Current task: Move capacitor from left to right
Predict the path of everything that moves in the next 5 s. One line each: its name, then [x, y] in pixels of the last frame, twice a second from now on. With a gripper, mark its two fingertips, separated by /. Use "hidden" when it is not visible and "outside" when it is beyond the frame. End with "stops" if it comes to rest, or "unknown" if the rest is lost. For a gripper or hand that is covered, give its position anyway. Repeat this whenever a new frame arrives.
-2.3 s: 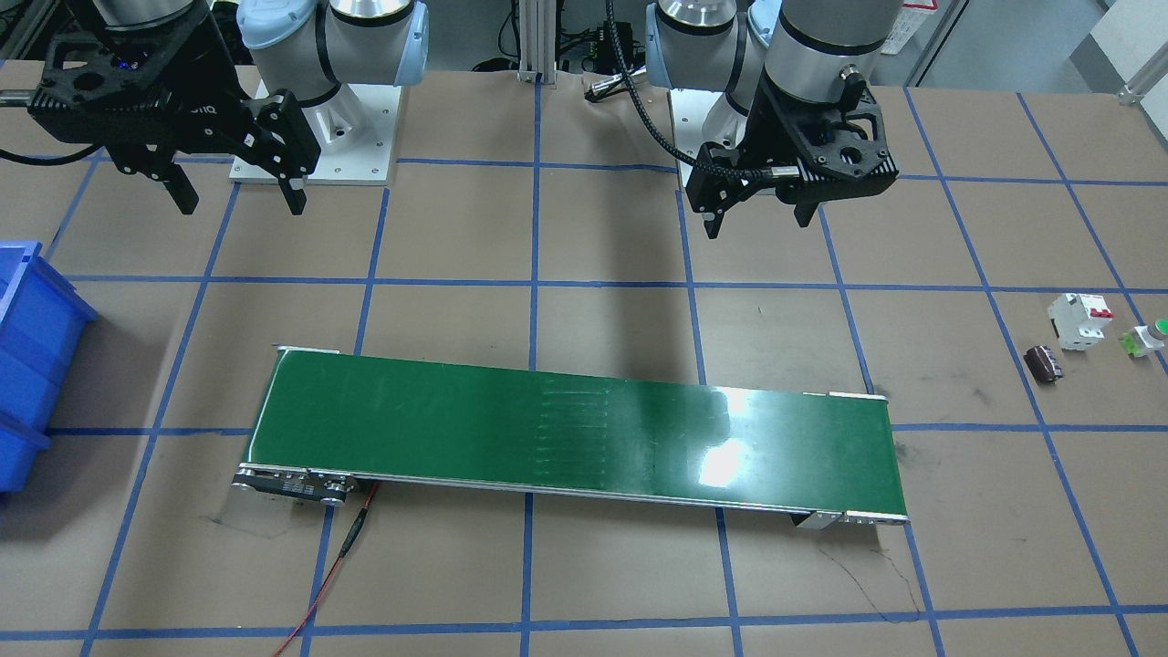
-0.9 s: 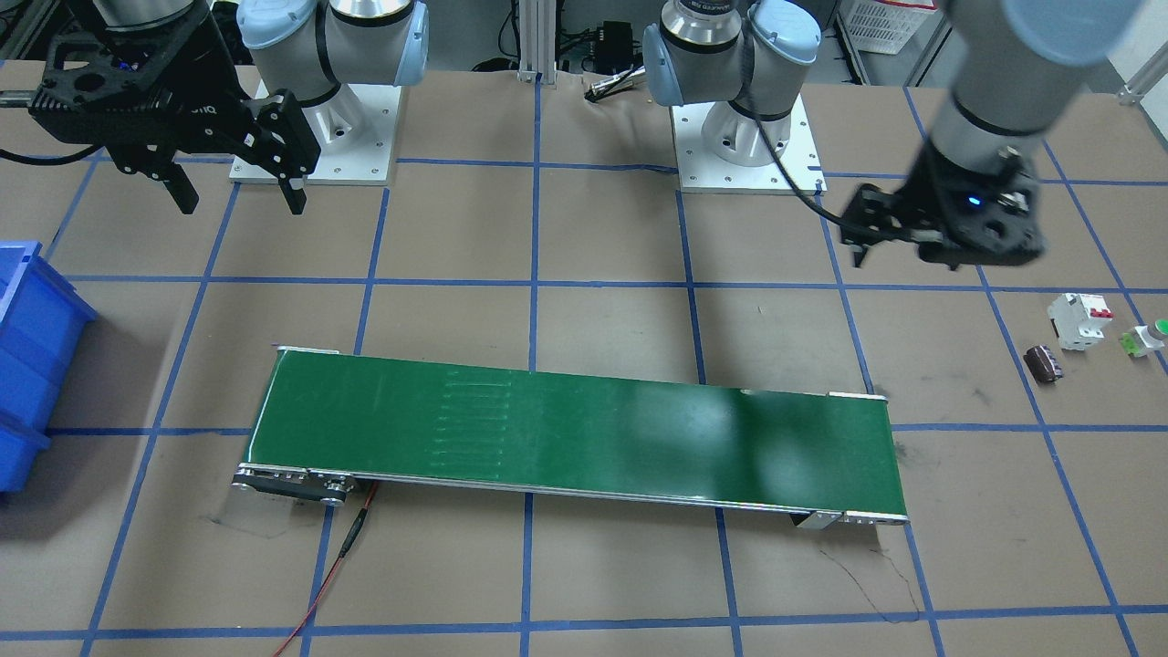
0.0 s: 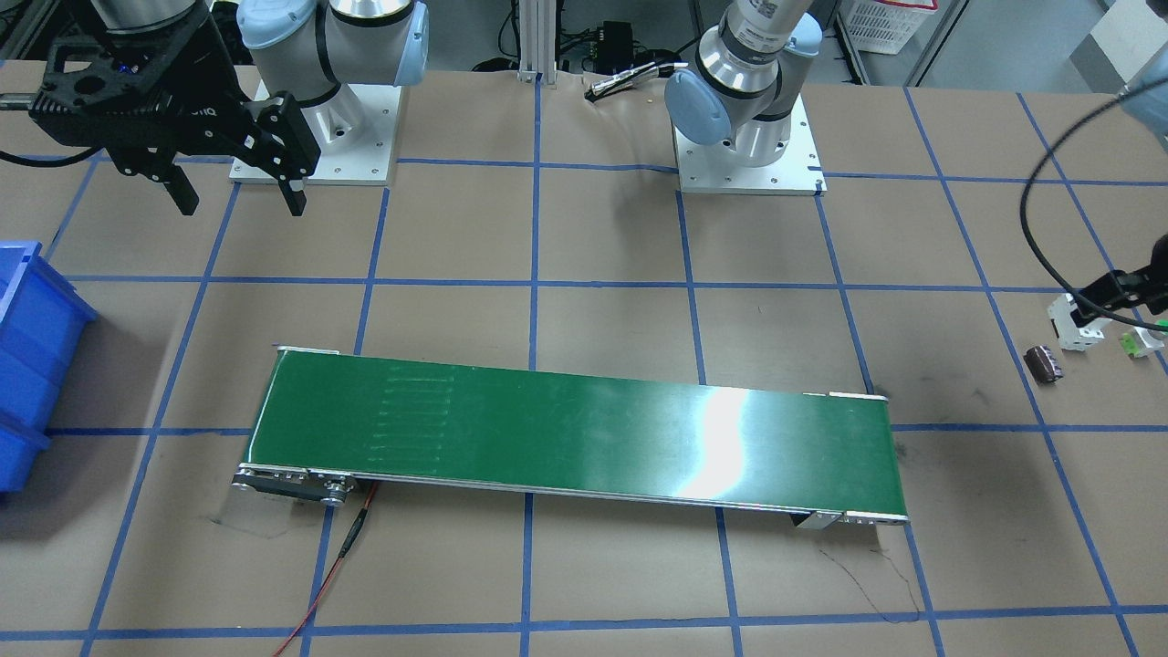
dark cylindrical capacitor: [1042, 363] [1042, 363] [1042, 363] [1042, 363] [1041, 363] [1040, 363] [1039, 363] [1043, 357] [1041, 359] [981, 373] [921, 390]
robot's left gripper: [1143, 309]/[1075, 321] [1140, 365]/[1085, 380] [1102, 377]/[1052, 392] [1078, 363]/[1032, 376] [1054, 359]/[1011, 370] [1038, 363]/[1018, 368] [1036, 358]/[1019, 361] [1042, 350]/[1024, 354] [1040, 353]/[1021, 357] [995, 350]/[971, 352] [921, 390]/[894, 386]

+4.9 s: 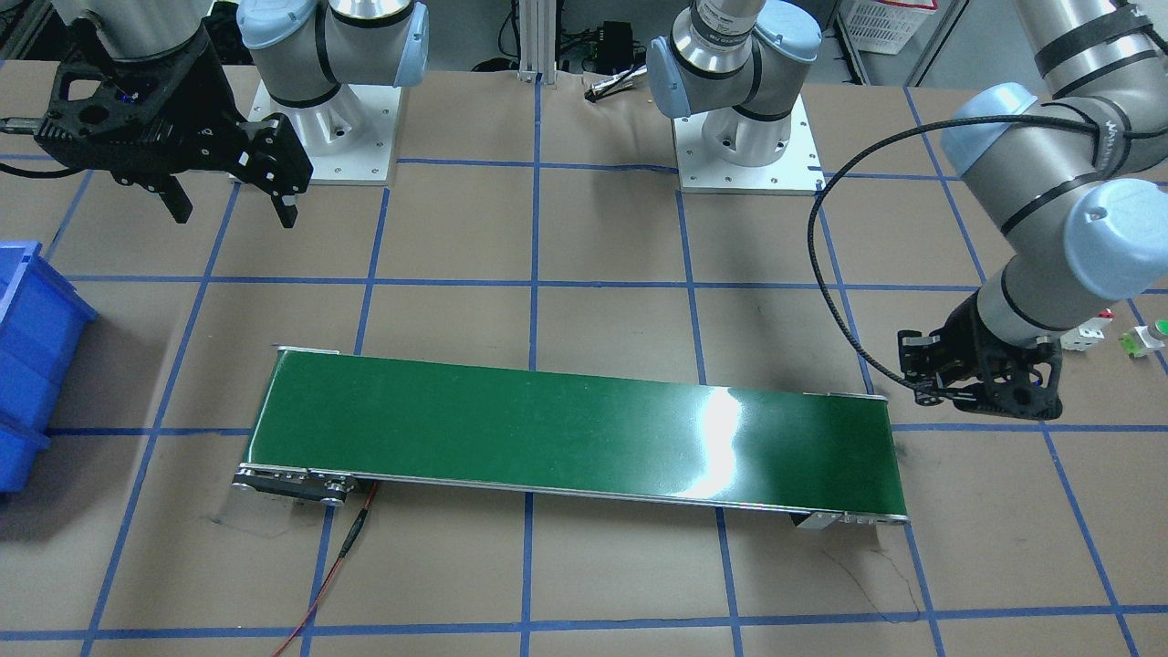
dark cylindrical capacitor: [927, 385] [896, 412] [865, 439] [840, 459] [817, 458] [775, 454] [741, 451] [707, 449] [672, 446] [637, 442] [601, 439]
robot's left gripper: [935, 380]/[908, 377] [878, 422]/[852, 416] [855, 457]/[830, 451] [853, 454]/[828, 451] [867, 449]/[809, 442] [849, 373]/[773, 373] [813, 271]/[732, 278] [812, 248]/[729, 256] [818, 241]/[733, 247] [818, 240]/[732, 240] [811, 241]/[724, 235]
robot's right gripper: [288, 222]/[191, 217] [292, 224]/[196, 218] [309, 252]/[219, 247] [325, 286]/[240, 288] [328, 308]/[246, 321] [328, 354]/[248, 371] [341, 381]/[267, 396] [351, 405]/[284, 415] [355, 407]/[291, 414] stops

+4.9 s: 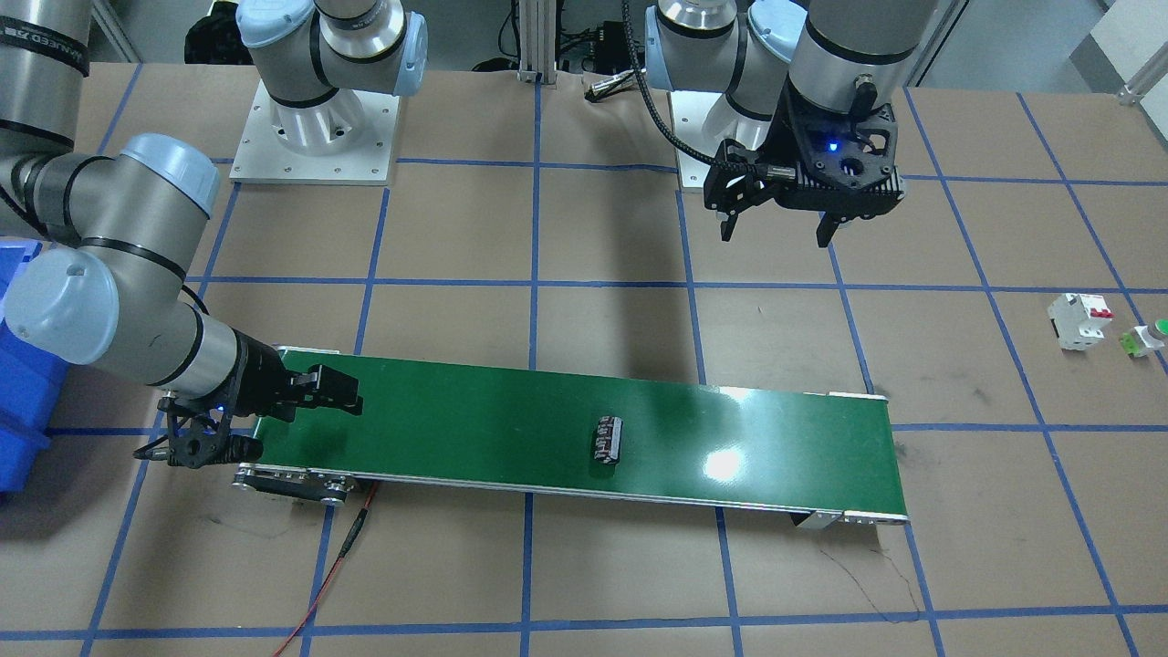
dark cylindrical capacitor: [608, 440] [572, 437] [536, 434] [500, 431] [464, 430] [427, 428] [380, 421] [325, 411] [270, 401] hidden hidden
robot's right gripper: [358, 405]/[296, 412] [361, 404]/[299, 411] [369, 406]/[308, 409] [374, 407]/[313, 409] [384, 404]/[323, 406] [415, 404]/[353, 401] [414, 416]/[353, 413] [371, 413]/[340, 415] [298, 399]/[270, 400] [91, 342]/[57, 346] outside

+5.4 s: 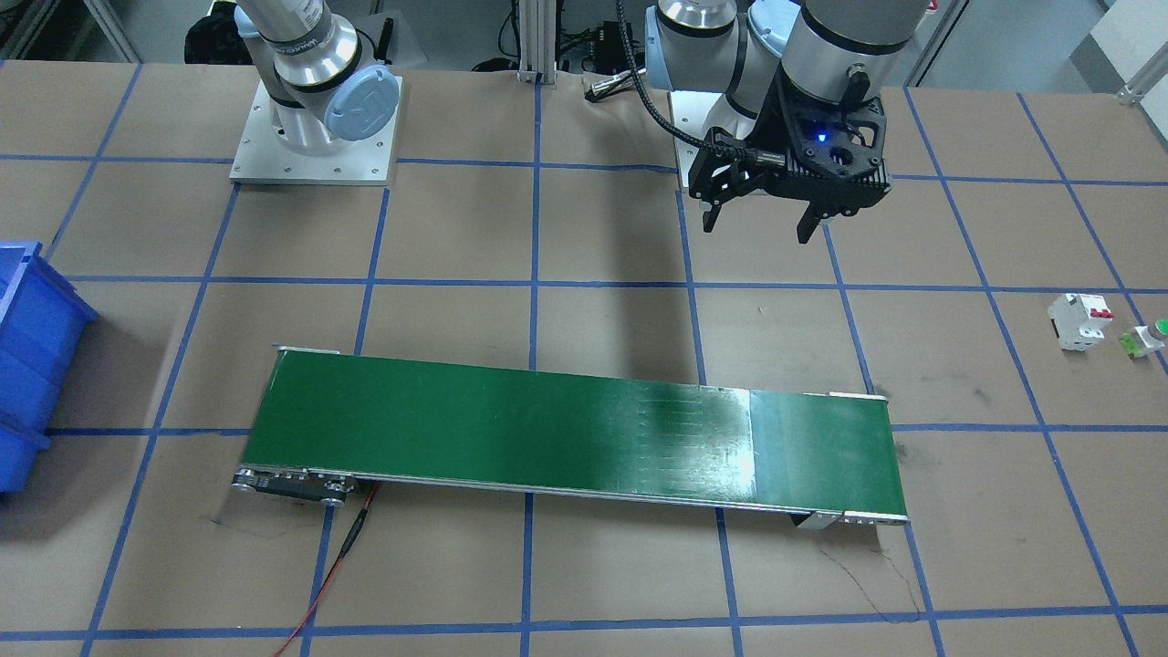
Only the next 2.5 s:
robot's right gripper: outside outside outside outside outside [99, 246]/outside

